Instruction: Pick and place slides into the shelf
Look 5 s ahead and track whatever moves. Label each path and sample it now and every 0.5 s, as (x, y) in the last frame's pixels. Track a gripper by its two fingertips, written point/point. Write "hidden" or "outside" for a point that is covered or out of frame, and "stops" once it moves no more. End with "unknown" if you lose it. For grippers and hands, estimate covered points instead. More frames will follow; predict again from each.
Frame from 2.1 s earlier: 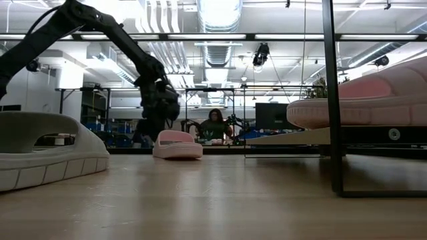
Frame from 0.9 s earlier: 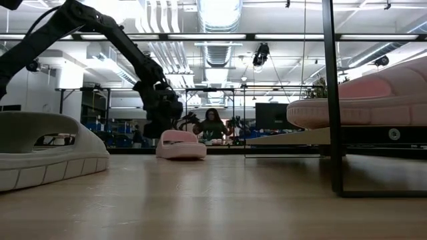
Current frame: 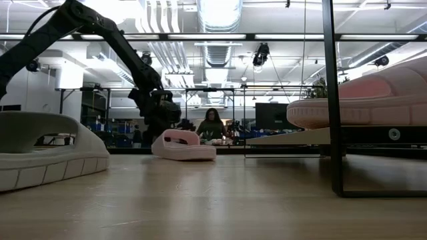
pink slide sandal: (183, 146) (183, 132) (182, 117) (187, 75) (199, 32) (218, 15) (236, 10) (242, 13) (241, 15) (241, 21) (242, 23)
robot's left gripper: (168, 137)/(169, 133) (174, 123)/(174, 123) (168, 104)/(168, 104) (168, 53)/(168, 53) (175, 16)/(175, 16) (194, 1)/(194, 1) (207, 1)/(207, 1) outside (215, 1)/(215, 1) (214, 10)/(214, 10) (215, 8)/(215, 8)

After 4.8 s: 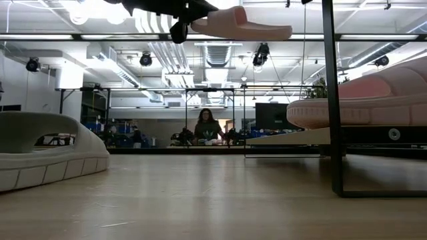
pink slide sandal: (241, 25) (245, 19) (247, 16) (249, 15) (255, 17) (274, 21) (300, 27) (325, 32) (343, 57) (347, 80) (347, 98)
robot's left gripper: (215, 9)/(215, 9) (217, 5)/(217, 5) outside outside outside (215, 9)/outside (194, 16)/(197, 9) (181, 21)/(185, 15) (184, 26)/(188, 21) stops
robot's right gripper: outside outside/(249, 2) outside/(247, 7) outside/(239, 3) outside (260, 1)/(261, 1) (292, 6)/(292, 6) (308, 16)/(308, 16) (323, 45)/(323, 45) (331, 76)/(331, 76) (326, 86)/(326, 86)

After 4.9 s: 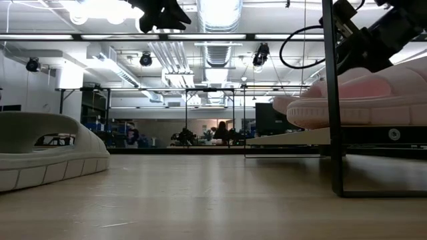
pink slide sandal: (347, 97) (347, 99) (346, 98) (350, 100) (347, 97) (346, 96) (342, 97) (324, 63) (357, 83) (339, 107) (339, 107)
robot's right gripper: (326, 84)/(326, 84) (333, 88)/(333, 88) (333, 87)/(333, 87) (337, 84)/(337, 84) (331, 82)/(331, 82) (332, 80)/(335, 84) (323, 63)/(341, 86) (309, 12)/(318, 37) (333, 43)/(348, 63) (333, 59)/(354, 80) (346, 80)/(365, 98)

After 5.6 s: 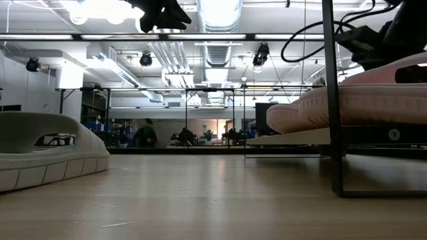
pink slide sandal: (339, 107) (338, 107) (324, 110) (320, 110) (320, 111) (320, 111) (320, 110) (321, 109) stops
robot's right gripper: (365, 106)/(366, 106) (386, 120)/(386, 120) (395, 117)/(395, 118) (368, 96)/(368, 97) (319, 98)/(319, 98) (310, 115)/(310, 115) (312, 114)/(312, 114) (317, 109)/(317, 109) (312, 110)/(312, 110) (273, 20)/(273, 20) outside

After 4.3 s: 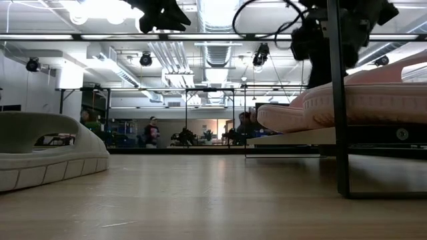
robot's left gripper: (184, 28)/(188, 23) (186, 24)/(189, 16) (182, 26)/(183, 18) (160, 40)/(160, 29) (124, 63)/(126, 50) (116, 68)/(117, 56) (103, 29)/(101, 18) (18, 42)/(9, 34) outside outside outside
robot's right gripper: (305, 97)/(305, 97) outside outside outside outside outside stops

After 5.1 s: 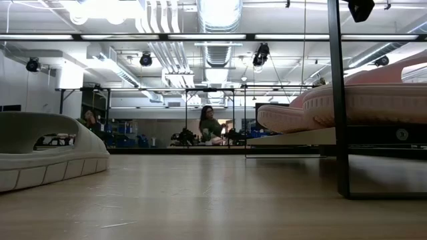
white slide sandal: hidden hidden hidden (8, 87) (48, 51) (93, 20) (157, 9) (183, 14) (192, 19) (197, 22) (199, 21)
robot's left gripper: outside outside outside outside (23, 48)/(23, 48) (123, 27)/(123, 27) (184, 3)/(184, 3) (210, 20)/(210, 20) (213, 27)/(213, 27) (216, 28)/(216, 28) (218, 25)/(218, 25)
robot's right gripper: outside outside outside outside outside outside outside outside outside outside/(257, 10) outside/(247, 11)

